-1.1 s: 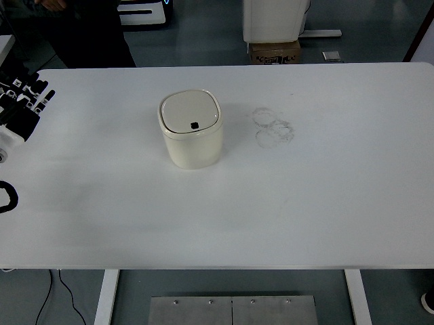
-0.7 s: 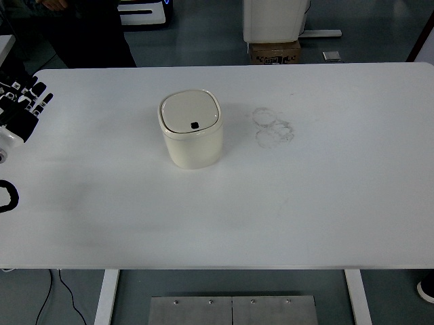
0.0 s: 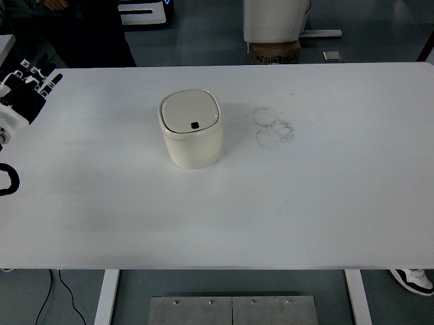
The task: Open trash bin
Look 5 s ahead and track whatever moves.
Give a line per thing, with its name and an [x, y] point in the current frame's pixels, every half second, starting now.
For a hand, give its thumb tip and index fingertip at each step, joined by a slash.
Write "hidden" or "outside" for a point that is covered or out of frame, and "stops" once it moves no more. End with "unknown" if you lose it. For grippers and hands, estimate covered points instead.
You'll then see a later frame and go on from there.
cream trash bin lid: [190, 111] [190, 111] [190, 111] [190, 111] [190, 111] [190, 111] [190, 111] [190, 111] [189, 109] [184, 80] [181, 76]
black and white robot hand: [61, 75]/[55, 65] [99, 63]/[100, 50] [138, 70]/[137, 52] [168, 111]/[175, 76] [168, 136]/[180, 98] [173, 144]/[188, 105] [168, 156]/[182, 118] [167, 159]/[181, 122] [169, 154]/[182, 116] [178, 104]/[186, 69] [143, 47]/[138, 35]

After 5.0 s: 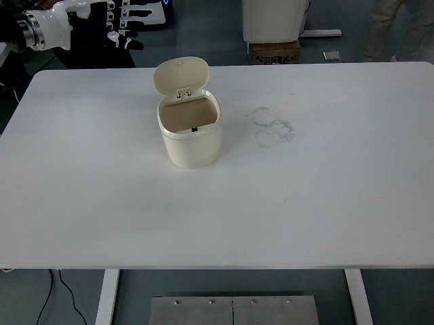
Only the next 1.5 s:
black and white robot hand: [143, 47]/[138, 35] [96, 30]/[87, 14] [45, 46]/[37, 37] [33, 70]/[25, 62]

